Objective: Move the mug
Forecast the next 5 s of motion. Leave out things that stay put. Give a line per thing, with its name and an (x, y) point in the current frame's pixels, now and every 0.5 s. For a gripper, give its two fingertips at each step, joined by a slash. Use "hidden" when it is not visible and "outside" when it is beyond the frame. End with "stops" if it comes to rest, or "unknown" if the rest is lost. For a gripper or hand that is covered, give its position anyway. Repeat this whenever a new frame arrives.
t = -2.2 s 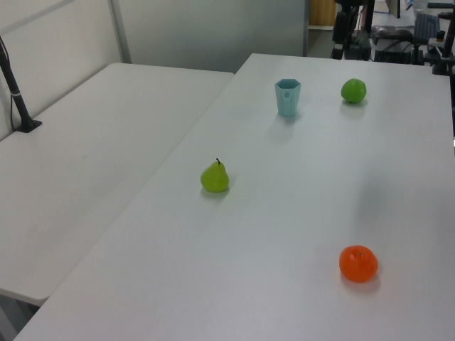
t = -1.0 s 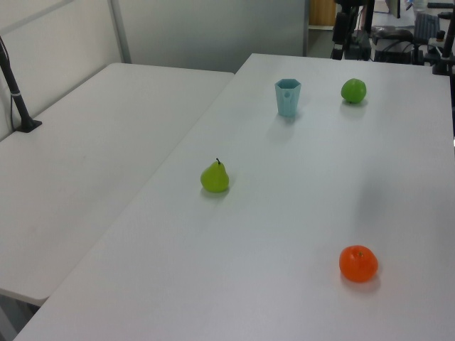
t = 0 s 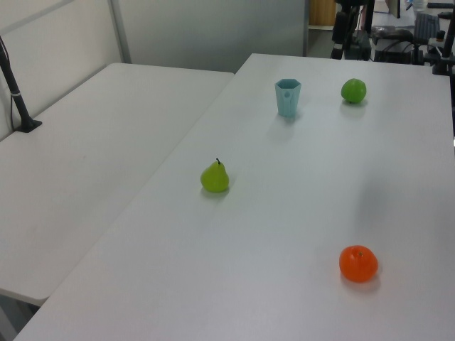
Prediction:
gripper: (344, 49)/(336, 59) (347, 47)/(332, 55) (335, 49)/(309, 54) (317, 53)/(289, 53) (303, 69)/(277, 67) (295, 83)/(274, 82) (297, 95)/(278, 95) (297, 101)/(278, 100) (300, 108)/(281, 108) (299, 106)/(281, 106) (293, 105)/(286, 106)

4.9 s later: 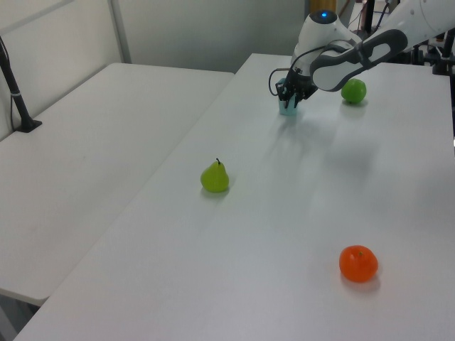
teal hexagonal mug: (289, 97) (287, 96) (284, 86) (284, 67) (311, 67) (342, 93) (345, 118) (341, 131) (347, 134) stops
gripper: (294, 106)/(285, 106) (293, 105)/(286, 105) (290, 98)/(284, 98) (286, 74)/(279, 75) (321, 69)/(316, 72) (367, 91)/(367, 95) (363, 121)/(363, 126) (358, 132)/(358, 136) (367, 135)/(368, 147) (371, 96)/(372, 110) (371, 47)/(362, 57)

